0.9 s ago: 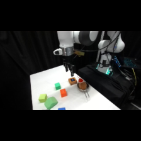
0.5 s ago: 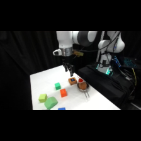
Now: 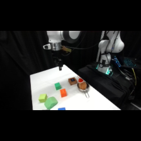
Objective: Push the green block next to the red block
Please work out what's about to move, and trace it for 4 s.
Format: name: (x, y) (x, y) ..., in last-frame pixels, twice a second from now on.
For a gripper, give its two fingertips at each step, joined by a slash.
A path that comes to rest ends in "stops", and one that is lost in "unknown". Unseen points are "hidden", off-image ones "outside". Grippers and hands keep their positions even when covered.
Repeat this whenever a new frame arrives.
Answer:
green cube: (58, 86) (58, 86) (58, 86) (58, 86) (58, 86) (59, 88) (62, 92) (63, 91) (63, 91)
red-orange cube: (63, 93) (63, 93) (63, 93) (63, 93) (63, 93) (63, 93) (65, 97) stops
robot gripper: (56, 66)/(60, 70) (51, 68)/(54, 72) (51, 73)/(53, 77) (53, 77)/(54, 80) (55, 80)/(57, 83) (57, 82)/(59, 85) (58, 84)/(62, 88) (56, 80)/(60, 84) (54, 70)/(58, 74)

